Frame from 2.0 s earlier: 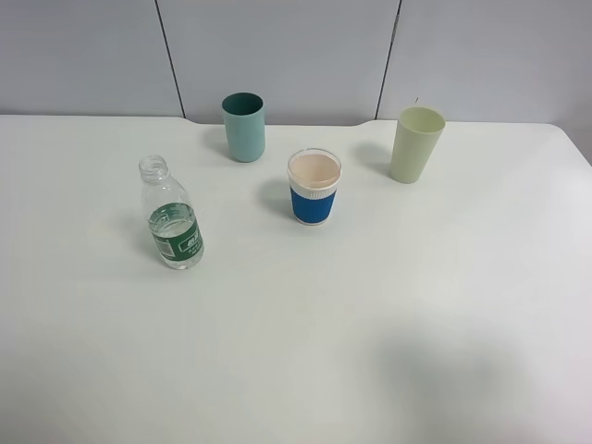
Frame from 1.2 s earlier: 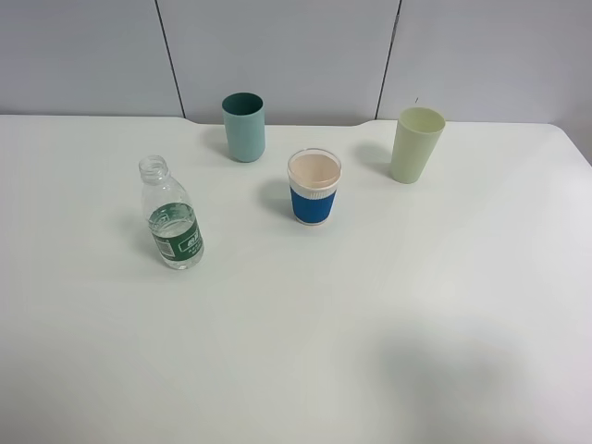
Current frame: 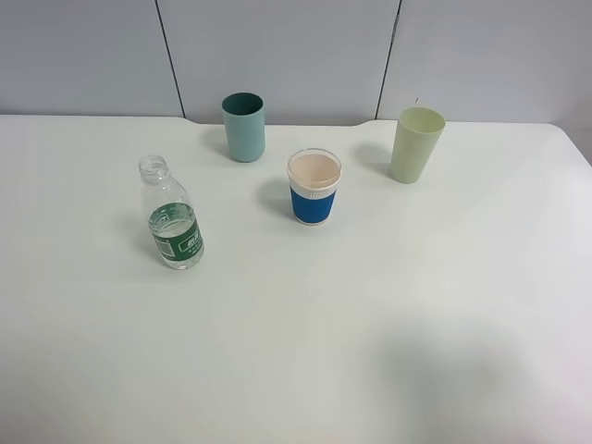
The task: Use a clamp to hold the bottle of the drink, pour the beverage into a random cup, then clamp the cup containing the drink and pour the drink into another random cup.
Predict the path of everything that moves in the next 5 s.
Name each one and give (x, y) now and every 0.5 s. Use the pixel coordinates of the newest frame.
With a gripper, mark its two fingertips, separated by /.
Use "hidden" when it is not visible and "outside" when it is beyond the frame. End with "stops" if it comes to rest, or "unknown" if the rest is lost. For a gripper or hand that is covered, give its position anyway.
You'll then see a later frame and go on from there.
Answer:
black robot gripper: outside outside outside outside outside (60, 259)/(7, 221) (134, 275)/(66, 230) (162, 256)/(99, 217) (181, 251)/(123, 212) (201, 244)/(146, 207) (212, 232)/(163, 201)

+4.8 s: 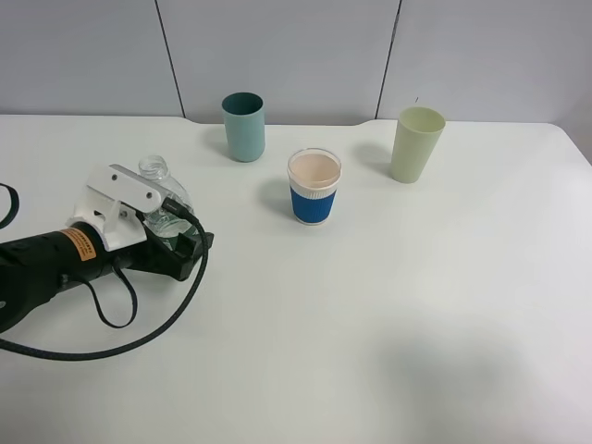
clear plastic bottle with green label: (172, 217) (175, 215) (166, 208) (142, 187) (127, 163) (137, 134) (170, 117) (192, 122) (197, 123) (217, 127) (231, 134)
black robot gripper: (214, 235)/(161, 201) (208, 227)/(167, 203) (196, 216)/(160, 197) (175, 192)/(138, 176) (160, 166)/(122, 153) (167, 141)/(128, 128) (200, 133)/(162, 113) (222, 140)/(184, 116) (229, 137)/(190, 114) (243, 144)/(210, 114) (249, 154)/(223, 117)

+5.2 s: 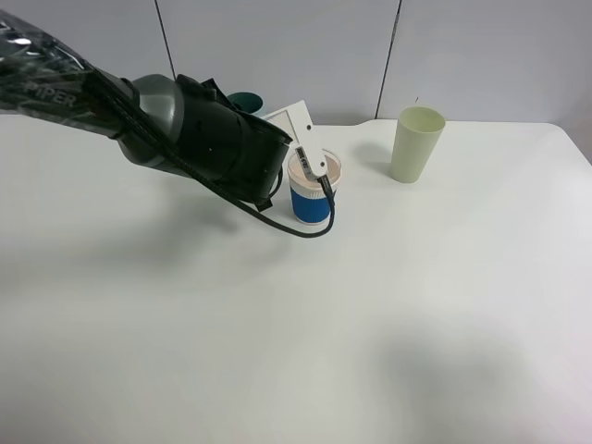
clear plastic bottle with green label: (235, 136) (237, 129) (236, 117) (236, 107) (239, 96) (239, 94) (236, 92) (231, 91) (228, 89) (229, 87) (235, 80)
black robot gripper: (250, 156)/(227, 117) (245, 149)/(231, 108) (238, 137)/(233, 96) (233, 126)/(236, 85) (231, 115)/(241, 75) (231, 114)/(243, 74) (227, 111)/(240, 71) (223, 110)/(236, 70) (218, 107)/(234, 68) (217, 105)/(237, 66) (221, 97)/(244, 60)

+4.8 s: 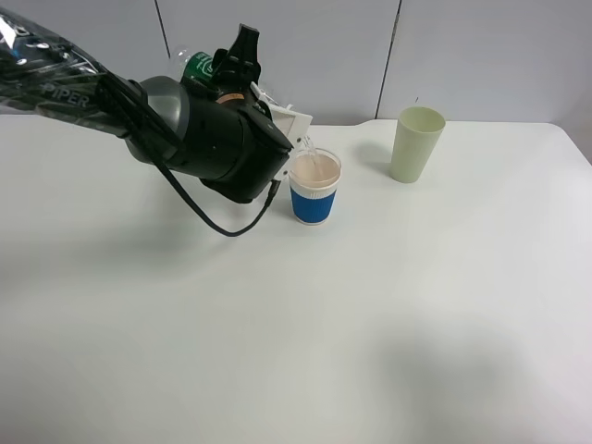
clear plastic bottle with green label: (230, 85) (241, 74) (242, 72) (247, 67) (258, 56) (253, 53) (227, 64) (179, 88) (110, 121) (77, 160) (91, 186)
black robot gripper: (218, 103)/(240, 65) (226, 89)/(251, 54) (226, 87)/(252, 52) (230, 81)/(258, 48) (238, 68)/(269, 38) (237, 66)/(257, 31) (220, 80)/(220, 39) (192, 106)/(167, 74) (149, 132)/(103, 118) (118, 159)/(73, 148) (127, 187)/(88, 175)

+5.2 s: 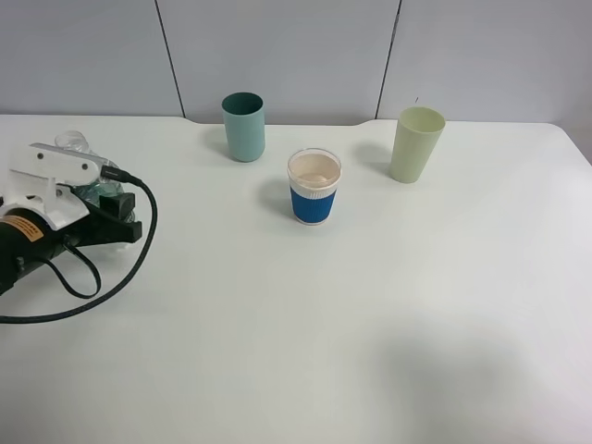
clear plastic bottle with green label: (99, 192) (111, 205) stops
black robot gripper: (134, 196)/(96, 182) (145, 209)/(107, 193) (156, 207)/(100, 184) (138, 202)/(77, 179) (113, 187)/(57, 170) (74, 145)/(54, 148) outside outside outside outside outside

